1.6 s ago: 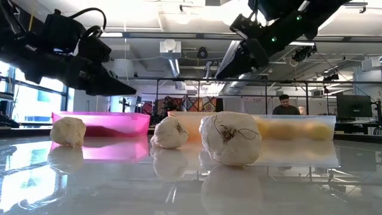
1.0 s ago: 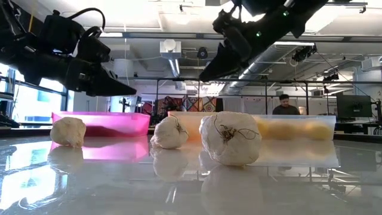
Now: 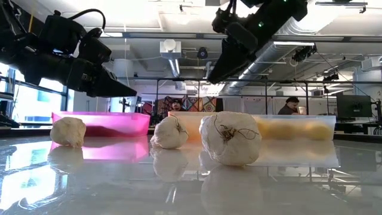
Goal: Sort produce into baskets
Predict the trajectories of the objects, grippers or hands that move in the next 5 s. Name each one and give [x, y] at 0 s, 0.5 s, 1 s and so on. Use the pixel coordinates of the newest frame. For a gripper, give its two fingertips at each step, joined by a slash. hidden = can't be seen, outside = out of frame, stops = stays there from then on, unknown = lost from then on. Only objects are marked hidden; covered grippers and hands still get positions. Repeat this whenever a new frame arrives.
small garlic bulb: [213, 130] [213, 130] [213, 130] [214, 128] [218, 109] hidden hidden hidden hidden hidden hidden
robot's right gripper: [209, 80]/[212, 83] [209, 111]/[214, 113] [207, 115]/[211, 113] [210, 128]/[212, 125] [206, 89]/[214, 89] [211, 107]/[220, 108] [209, 114]/[218, 115] [212, 121]/[220, 120] [204, 116]/[216, 114] [214, 94]/[223, 94] [235, 125]/[238, 117]

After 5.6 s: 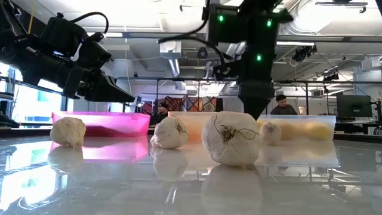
small garlic bulb: [270, 134] [262, 133] [283, 134] [284, 134] hidden hidden hidden hidden hidden hidden hidden
robot's left gripper: [134, 100]/[134, 100] [134, 100]/[134, 100] [134, 100]/[134, 100] [136, 96]/[136, 96] [136, 97]/[136, 97] [137, 96]/[136, 96] [136, 99]/[135, 99] [135, 99]/[135, 99] [135, 100]/[135, 100] [135, 99]/[135, 99] [142, 98]/[142, 98]
robot's right gripper: [247, 129]/[247, 121] [254, 122]/[269, 117] [266, 132]/[284, 127] [273, 143]/[288, 138] [256, 126]/[258, 125] [192, 90]/[195, 91] [210, 115]/[214, 115] [210, 127]/[215, 127] [206, 116]/[214, 117] [201, 103]/[201, 103] [200, 80]/[200, 80]

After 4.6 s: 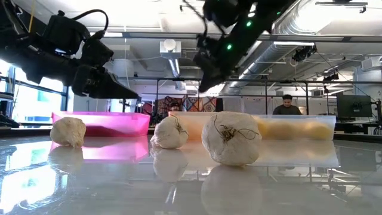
cream garlic bulb: [68, 132] [68, 132] [68, 132] [68, 132] [83, 126] [119, 110] [156, 94] [176, 102] [192, 115] hidden hidden
robot's left gripper: [137, 97]/[137, 97] [142, 101]/[142, 101] [122, 92]/[122, 92] [89, 104]/[74, 102] [82, 124]/[65, 122] [82, 128]/[71, 127] [154, 93]/[154, 93] [180, 95]/[181, 95] [189, 112]/[190, 113] stops
robot's right gripper: [200, 93]/[201, 93] [201, 80]/[201, 80] [205, 88]/[205, 88] [207, 90]/[207, 90] [208, 92]/[208, 92] [209, 95]/[209, 95] [206, 93]/[206, 93] [200, 79]/[200, 79] [199, 77]/[199, 77] [199, 77]/[199, 77] [201, 81]/[201, 81]

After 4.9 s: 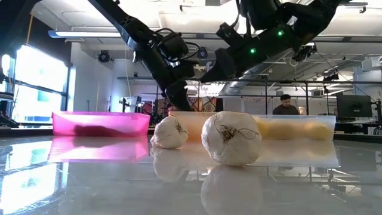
white garlic bulb: [170, 133] [170, 133] [170, 133] [169, 133] [186, 99] [204, 111] hidden hidden hidden hidden hidden
robot's left gripper: [187, 113]/[189, 114] [191, 90]/[193, 90] [162, 71]/[160, 69] [153, 66]/[149, 63] [153, 65]/[149, 63] [154, 65]/[150, 63] [155, 60]/[153, 58] [155, 60]/[153, 59] [156, 63]/[154, 61] [158, 61]/[157, 60] [159, 59]/[157, 58]
robot's right gripper: [200, 81]/[200, 81] [199, 86]/[199, 86] [188, 94]/[185, 97] [161, 132]/[164, 126] [174, 105]/[176, 102] [202, 107]/[205, 105] [208, 125]/[211, 124] [205, 119]/[210, 114] [215, 93]/[215, 93] [303, 91]/[303, 91] outside

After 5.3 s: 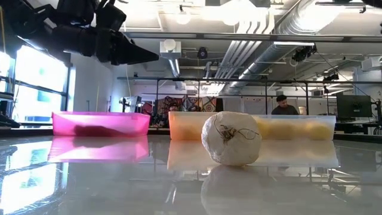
white garlic bulb: hidden hidden hidden hidden hidden hidden hidden hidden hidden [193, 103] [195, 118]
robot's left gripper: [159, 58]/[157, 57] [158, 61]/[156, 60] [159, 56]/[157, 55] [160, 51]/[157, 48] [159, 54]/[155, 52] [158, 58]/[154, 55] [158, 59]/[153, 56] [150, 66]/[146, 64] [137, 70]/[136, 69] [132, 71]/[131, 70] [132, 71]/[131, 71]
robot's right gripper: outside outside outside outside outside outside outside outside [243, 114]/[243, 114] [198, 101]/[198, 101] [197, 119]/[197, 119]

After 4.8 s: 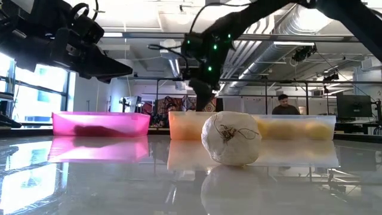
garlic bulb with long roots: [231, 139] [231, 139] [231, 139] [231, 139] [231, 139] [226, 132] [215, 115] [203, 99] [196, 104] [193, 120] [191, 124]
robot's left gripper: [132, 71]/[131, 70] [133, 73]/[132, 72] [131, 78]/[130, 78] [131, 78]/[131, 78] [131, 79]/[130, 79] [131, 79]/[130, 79] [130, 82]/[129, 82] [130, 82]/[129, 82] [132, 79]/[131, 79] [133, 78]/[132, 78] [134, 75]/[133, 74]
robot's right gripper: [198, 112]/[198, 112] [198, 118]/[200, 118] [197, 93]/[198, 92] [221, 92]/[221, 92] [227, 88]/[230, 105] [230, 123]/[228, 131] [244, 135]/[239, 137] [195, 87]/[195, 85] [188, 104]/[191, 103] [189, 114]/[192, 114] [183, 111]/[190, 110]

